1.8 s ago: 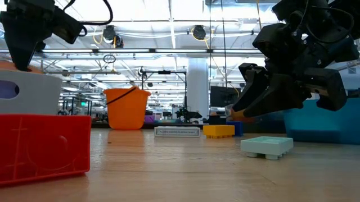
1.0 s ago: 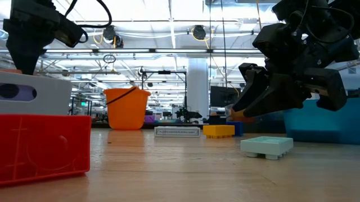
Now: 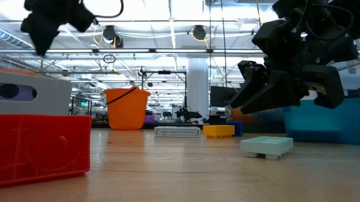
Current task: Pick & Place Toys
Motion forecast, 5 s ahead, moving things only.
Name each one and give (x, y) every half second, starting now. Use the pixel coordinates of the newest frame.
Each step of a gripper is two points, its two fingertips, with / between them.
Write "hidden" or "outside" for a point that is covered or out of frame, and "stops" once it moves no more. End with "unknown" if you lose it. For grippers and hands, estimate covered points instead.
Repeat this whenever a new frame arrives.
orange toy: (18, 74) (18, 74) (21, 75) (28, 78) (36, 78) (40, 80) (43, 81) (47, 81) stops
robot's left gripper: (36, 56)/(40, 51) (38, 53)/(39, 51) (26, 53)/(26, 53) (2, 78)/(2, 78) (14, 71)/(15, 70) (39, 80)/(39, 80) (48, 78)/(49, 78) (126, 38)/(127, 37) (175, 27)/(177, 25) (182, 23)/(183, 21) (184, 10)/(185, 8)
robot's right gripper: (241, 110)/(232, 106) (241, 111)/(233, 106) (241, 111)/(233, 107) (241, 111)/(233, 107) (241, 111)/(233, 106) (241, 110)/(232, 106) (241, 110)/(232, 106) (236, 104)/(228, 99) (216, 79)/(214, 75) (203, 60)/(203, 61) (204, 48)/(205, 49)

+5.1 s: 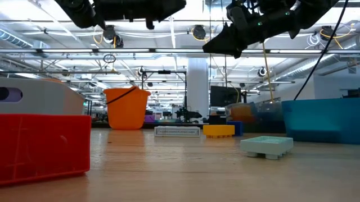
robot's left gripper: (185, 4)/(186, 2) outside outside outside outside outside (175, 14)/outside (176, 17)/outside (178, 26)/(170, 6) (179, 35)/(174, 17) (179, 36)/(174, 19)
robot's right gripper: (204, 48)/(205, 49) (204, 48)/(205, 49) (204, 48)/(205, 49) (204, 47)/(205, 49) (200, 22)/(200, 26) (206, 31)/(207, 33) (228, 66)/(228, 66) (226, 78)/(226, 79) (244, 112)/(230, 105) (246, 115)/(231, 107) (247, 122)/(229, 117)

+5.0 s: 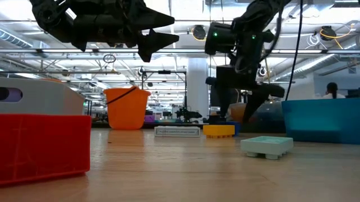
blue toy block: (230, 128) (227, 128) (226, 126) (225, 110) (236, 77) (234, 92) (236, 101) (237, 104) (237, 107) hidden hidden
robot's left gripper: (179, 36)/(174, 19) (178, 39)/(174, 23) (178, 40)/(174, 23) (178, 40)/(174, 23) (178, 40)/(174, 23) (178, 40)/(174, 23) (178, 40)/(174, 23) (178, 40)/(174, 23) (178, 40)/(174, 23) (180, 42)/(180, 33) (182, 37)/(183, 28)
robot's right gripper: (247, 122)/(229, 117) (239, 127)/(222, 121) (234, 125)/(225, 123) (224, 101)/(217, 97) (237, 73)/(235, 71) (233, 88)/(232, 87) (237, 94)/(235, 93) (237, 99)/(236, 97) (236, 99)/(234, 96) (225, 72)/(224, 69) (219, 35)/(214, 42)

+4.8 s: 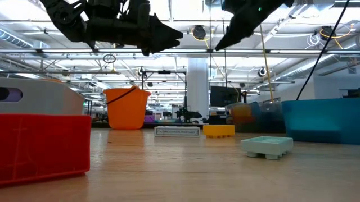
yellow toy block: (219, 131) (219, 131) (219, 131) (219, 131) (218, 131) (218, 131) (218, 117) (231, 87) (258, 85) (267, 103) (267, 107)
robot's left gripper: (180, 41)/(183, 34) (184, 20)/(179, 1) (181, 16)/outside (177, 27)/(168, 8) (176, 29)/(166, 9) stops
robot's right gripper: (218, 46)/(218, 48) (230, 49)/(220, 57) (221, 97)/(211, 98) (212, 120)/(201, 118) (220, 128)/(209, 125) (222, 129)/(214, 127) (224, 129)/(219, 127) (234, 77)/(231, 76) (266, 87)/(265, 85) (268, 101)/(267, 99) (264, 98)/(263, 95)

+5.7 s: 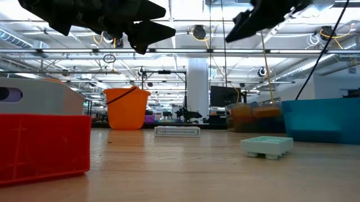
mint green toy block: (267, 147) (267, 147) (267, 147) (267, 147) (267, 147) (257, 128) (233, 80) (260, 75) (276, 96) (287, 106) hidden
robot's right gripper: (236, 35)/(228, 41) (256, 75)/(228, 74) (285, 122)/(244, 119) (281, 128)/(242, 123) (293, 153)/(252, 146) (275, 150)/(250, 147) (241, 82)/(232, 83) (260, 73)/(260, 73) (279, 92)/(282, 91) (289, 103)/(292, 101) (284, 99)/(287, 97)

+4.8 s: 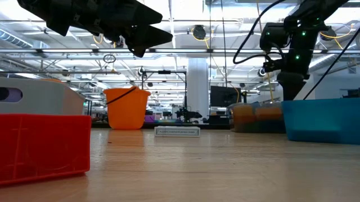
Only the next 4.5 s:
robot's left gripper: (172, 36)/(161, 17) (172, 36)/(161, 17) (171, 34)/(159, 14) (162, 21)/outside (152, 11)/outside (152, 11)/outside (144, 5)/outside outside outside (134, 0)/outside
robot's right gripper: (287, 103)/(290, 100) (264, 76)/(267, 80) (255, 15)/(251, 33) outside/(287, 11) outside outside outside/(347, 21) outside outside outside/(359, 48)

